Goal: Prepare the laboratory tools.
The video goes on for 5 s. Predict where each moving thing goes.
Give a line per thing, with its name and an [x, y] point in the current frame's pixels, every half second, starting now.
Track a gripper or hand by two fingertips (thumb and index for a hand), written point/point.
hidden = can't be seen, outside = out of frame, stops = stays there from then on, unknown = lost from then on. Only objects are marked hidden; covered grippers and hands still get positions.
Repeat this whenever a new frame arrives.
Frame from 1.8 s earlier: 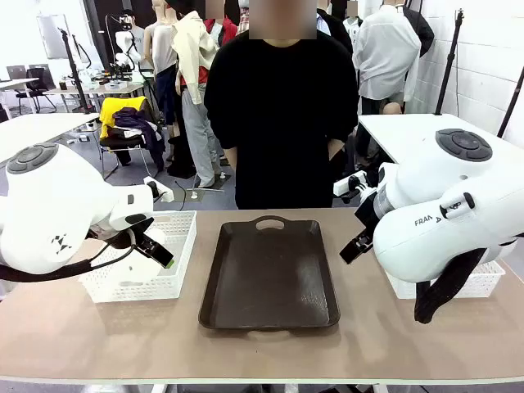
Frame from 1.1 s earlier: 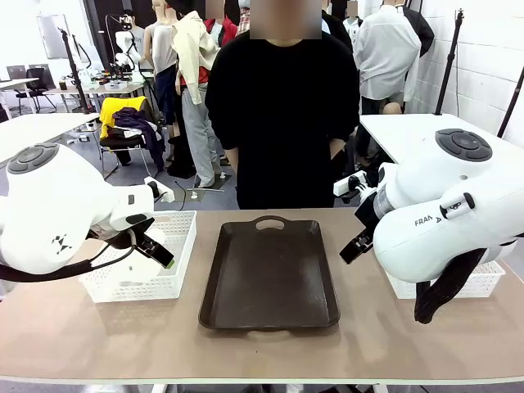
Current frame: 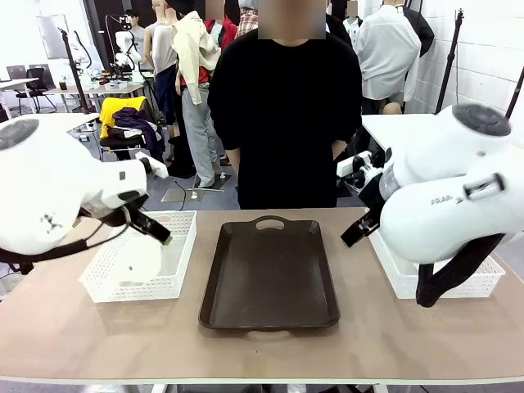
robot's left gripper: [167, 239]/[140, 225] [132, 211]/[102, 207] [111, 196]/[84, 198] [87, 194]/[67, 210] [82, 188]/[80, 217] [86, 197]/[87, 228] [83, 198]/[87, 232] [75, 193]/[85, 226] stops
robot's right gripper: [374, 222]/[345, 240] [407, 183]/[375, 196] [466, 156]/[430, 163] [489, 152]/[459, 148] [461, 188]/[454, 171] [431, 254]/[428, 228] [438, 245]/[434, 215] [449, 241]/[446, 209] [445, 234]/[443, 202] stops

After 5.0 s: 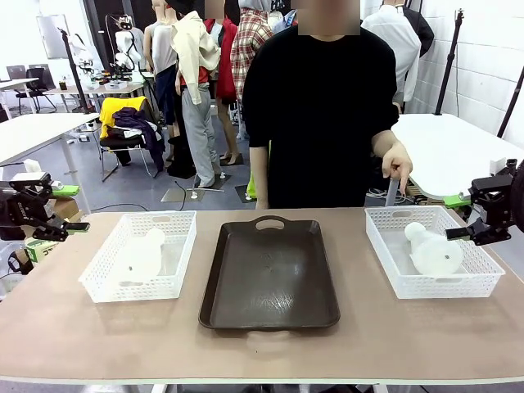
hand on the right: [385, 176]/[403, 194] [379, 177]/[397, 193] [374, 176]/[394, 191] [373, 176]/[394, 191] [374, 177]/[393, 192] [375, 179]/[394, 194] [376, 181]/[393, 196] [376, 180]/[392, 195] [370, 178]/[380, 192] [369, 203]/[381, 209] outside
robot's right gripper: [446, 236]/[444, 205] [446, 236]/[444, 205] [467, 215]/[456, 185] [465, 198]/[430, 186] [450, 213]/[413, 211] [442, 221]/[407, 219] [435, 230]/[402, 228] [433, 239]/[400, 238] [431, 241]/[406, 240] stops

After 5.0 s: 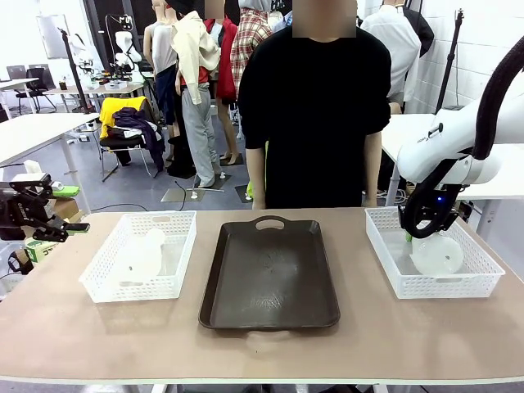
translucent white conical flask: [436, 250] [436, 250] [436, 250] [440, 235] [447, 220] [455, 209] [457, 210] [457, 212] [457, 212] [405, 190] [342, 191]
hand on the left: outside outside outside outside outside [277, 187]/[264, 197] [280, 176]/[263, 192] [284, 177]/[268, 196] [284, 179]/[269, 197] [280, 180]/[267, 198] [257, 176]/[247, 181]
robot's right gripper: [428, 242]/[410, 240] [428, 242]/[410, 240] [428, 242]/[410, 240] [428, 238]/[410, 237] [440, 205]/[420, 206] [443, 199]/[422, 200] [445, 199]/[424, 200] [445, 200]/[424, 201] [444, 200]/[424, 201] [404, 181]/[385, 181] [327, 177]/[310, 177]

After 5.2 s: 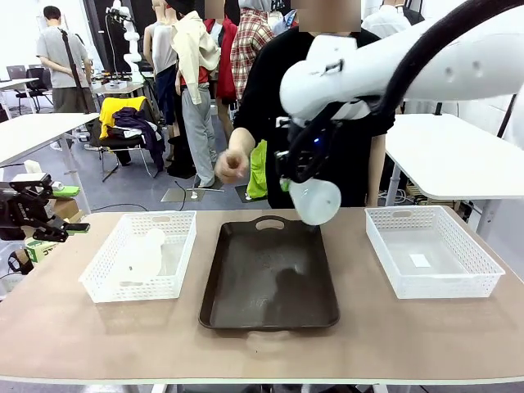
translucent white conical flask: [314, 197] [296, 220] [296, 221] [296, 221] [296, 221] [296, 221] [296, 221] [296, 221] [296, 221] [296, 221] [292, 215]
hand on the left: [243, 174]/[234, 170] [227, 133]/[213, 97] [229, 136]/[219, 98] [230, 141]/[220, 104] [227, 155]/[205, 132] [224, 170]/[189, 159] [224, 178]/[185, 172] [227, 182]/[189, 176] [230, 186]/[195, 180] [235, 185]/[206, 185] [238, 184]/[212, 188]
robot's right gripper: [303, 188]/[287, 189] [284, 213]/[269, 214] stops

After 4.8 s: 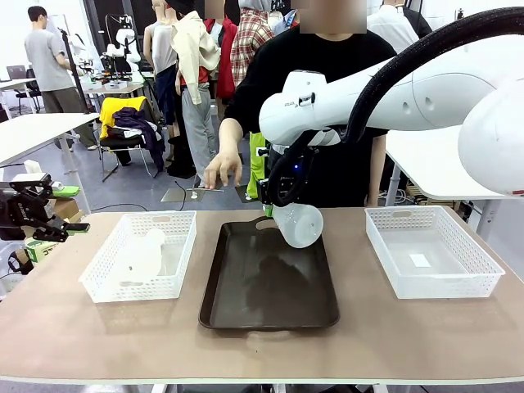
translucent white conical flask: [296, 221] [285, 205] [273, 188] [261, 172] [264, 189] [266, 202] [263, 200] [259, 205] [255, 216] [255, 223] [259, 227]
robot's right gripper: [284, 214]/[269, 215] [281, 212]/[266, 214] [257, 186]/[247, 192] [240, 150]/[235, 159] [250, 178]/[247, 186] [249, 180]/[247, 188] [248, 175]/[246, 183] [241, 185]/[240, 193] [240, 191]/[240, 199] [240, 200]/[241, 208] [243, 202]/[244, 212]

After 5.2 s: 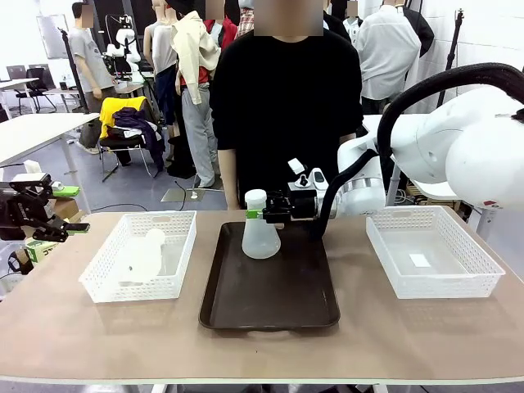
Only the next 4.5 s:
hand on the left: outside outside outside outside outside outside outside outside [241, 201]/[230, 209] [191, 188]/[166, 196]
robot's right gripper: [245, 203]/[247, 214] [255, 200]/[257, 213] [259, 197]/[260, 210] [258, 197]/[260, 210] [259, 197]/[261, 210] [294, 183]/[292, 194] [333, 172]/[325, 186] [349, 172]/[338, 185] stops

